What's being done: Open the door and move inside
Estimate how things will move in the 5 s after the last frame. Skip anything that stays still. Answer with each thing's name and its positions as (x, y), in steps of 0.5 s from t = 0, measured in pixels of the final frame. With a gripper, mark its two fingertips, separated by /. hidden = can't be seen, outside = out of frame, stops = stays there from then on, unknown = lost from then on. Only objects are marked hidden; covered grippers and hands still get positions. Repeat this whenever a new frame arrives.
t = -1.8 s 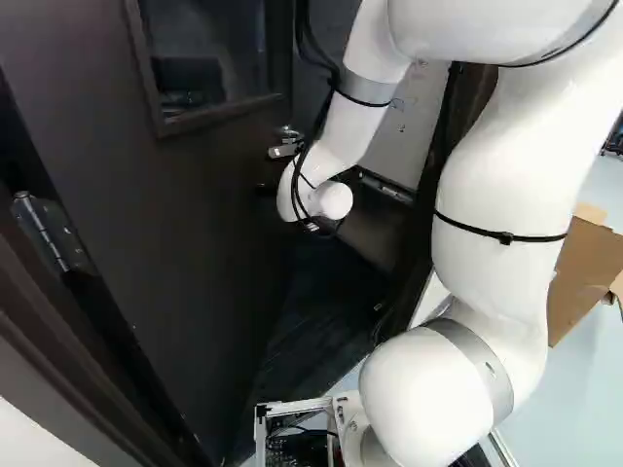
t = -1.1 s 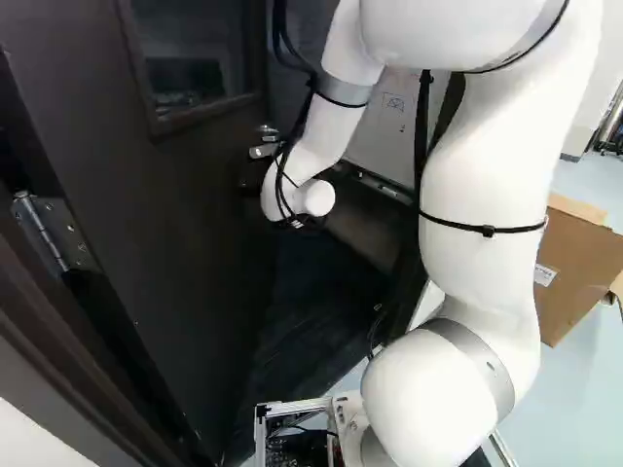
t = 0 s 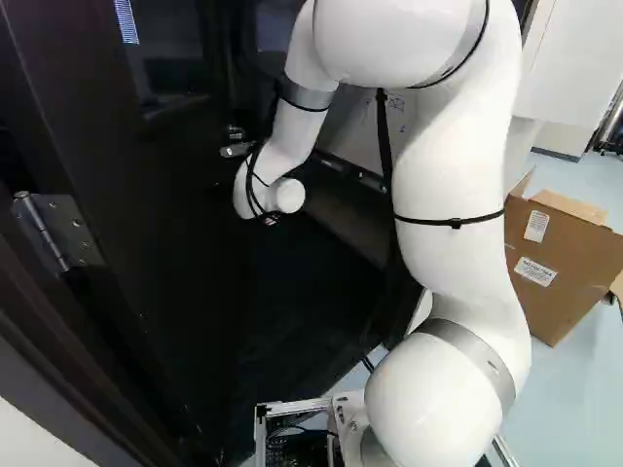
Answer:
dark brown door with window: (156, 185) (147, 185) (137, 186) (127, 187) (115, 189) (105, 191) (97, 193) (90, 195) stops
robot's right gripper: (216, 184)/(252, 174) (202, 183)/(239, 173) (187, 184)/(224, 173) (170, 186)/(208, 173) (153, 188)/(191, 174) (137, 193)/(177, 177) (127, 198)/(169, 180) (120, 202)/(163, 183) (122, 202)/(165, 183) (132, 202)/(174, 184) (147, 204)/(188, 185)

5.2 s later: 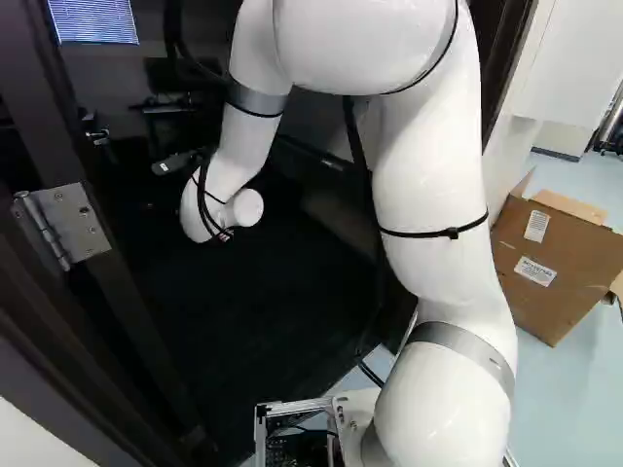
dark brown door with window: (88, 196) (88, 196) (88, 196) (88, 196) (88, 196) (88, 196) (88, 196) (88, 196) (89, 197) (81, 202) (75, 209)
robot's right gripper: (150, 205)/(191, 186) (163, 201)/(204, 184) (194, 195)/(233, 180) (238, 191)/(276, 181) (281, 196)/(320, 190) (308, 205)/(349, 201) (321, 211)/(362, 208) stops

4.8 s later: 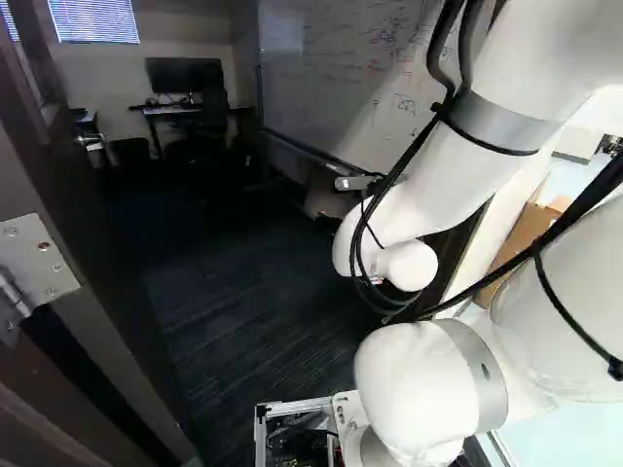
dark brown door with window: (75, 206) (75, 212) (93, 210) (109, 209) (122, 213) (119, 222) (116, 230) (110, 241) (91, 260) (71, 279) (52, 302)

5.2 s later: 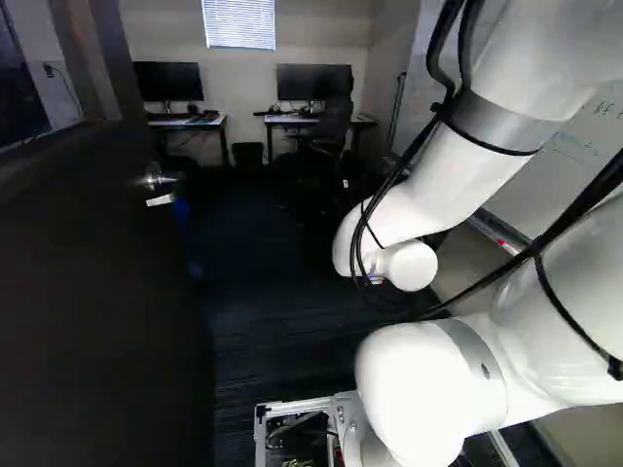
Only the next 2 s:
dark brown door with window: (44, 311) (27, 342) (16, 372) (7, 402) (2, 418)

